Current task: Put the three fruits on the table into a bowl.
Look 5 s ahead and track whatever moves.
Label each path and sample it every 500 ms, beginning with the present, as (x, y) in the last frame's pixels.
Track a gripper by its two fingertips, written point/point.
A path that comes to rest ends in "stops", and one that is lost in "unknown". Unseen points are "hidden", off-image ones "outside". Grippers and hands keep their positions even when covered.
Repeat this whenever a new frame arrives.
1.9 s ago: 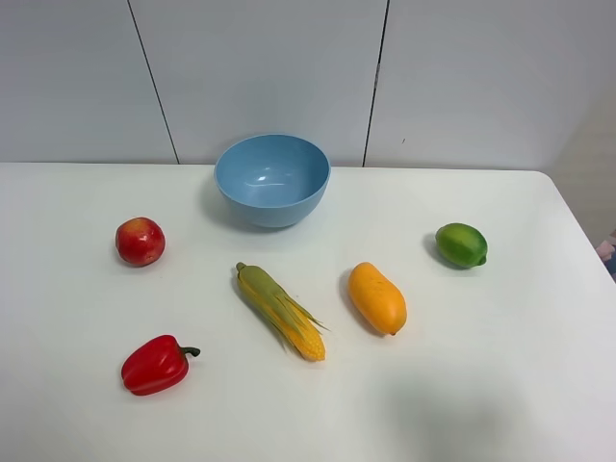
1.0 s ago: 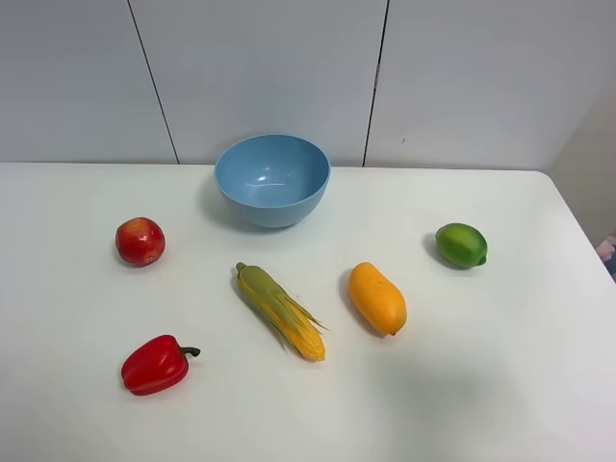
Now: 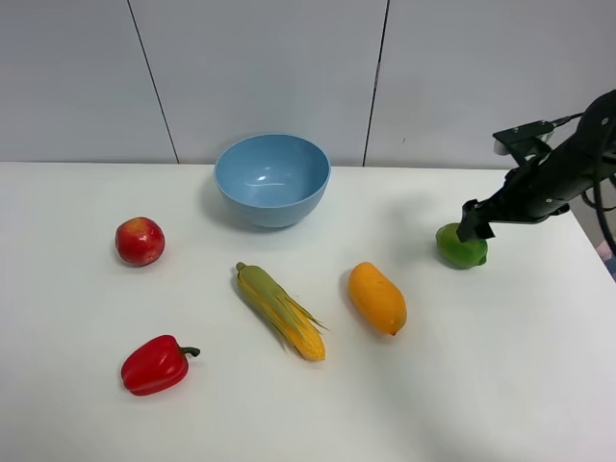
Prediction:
green lime: (461, 245) (459, 242) (418, 149) (369, 156) (319, 183) (273, 198) (270, 199) (265, 192) (268, 194) (272, 200) (266, 196)
orange-yellow mango: (377, 298) (377, 298) (377, 298) (377, 298) (377, 298) (377, 298) (377, 298) (377, 298) (370, 285) (353, 258) (315, 210)
right gripper: (463, 239)/(467, 210) (434, 255)/(440, 229) (391, 155)/(397, 129) (336, 139)/(341, 111) (279, 140)/(283, 108) (249, 129)/(253, 89) (309, 217)/(310, 177) (339, 294)/(337, 259) (343, 300)/(334, 272) (333, 276)/(318, 253) (293, 212)/(287, 186)

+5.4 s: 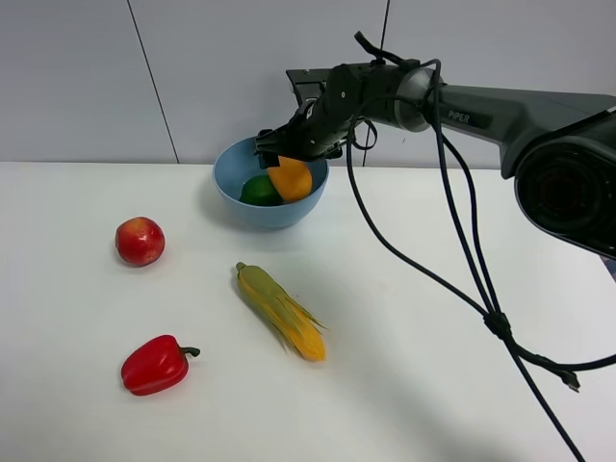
green lime: (262, 193) (251, 186) stops
red apple: (141, 242) (141, 242) (141, 242) (141, 242) (141, 242) (141, 242) (141, 242) (141, 242) (141, 242) (139, 222) (136, 190)
left gripper: outside outside outside outside outside outside outside (82, 188)/(82, 174) (124, 211)/(121, 188) (156, 214)/(152, 187) (158, 193)/(158, 167)

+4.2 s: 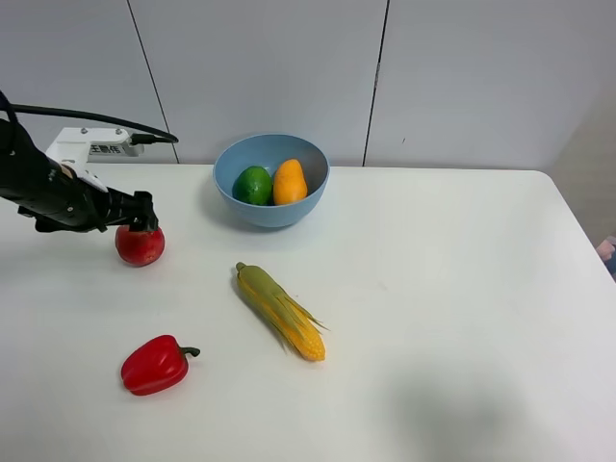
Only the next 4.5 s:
red apple: (141, 242) (137, 209) (134, 177) (152, 135) (232, 119) (264, 184) (264, 199) stops
left gripper: (154, 227)/(149, 198) (157, 206)/(155, 179) (160, 184)/(160, 160) (181, 151)/(185, 128) (260, 132)/(264, 108) (287, 142)/(287, 114) (282, 89)/(275, 53) outside outside outside

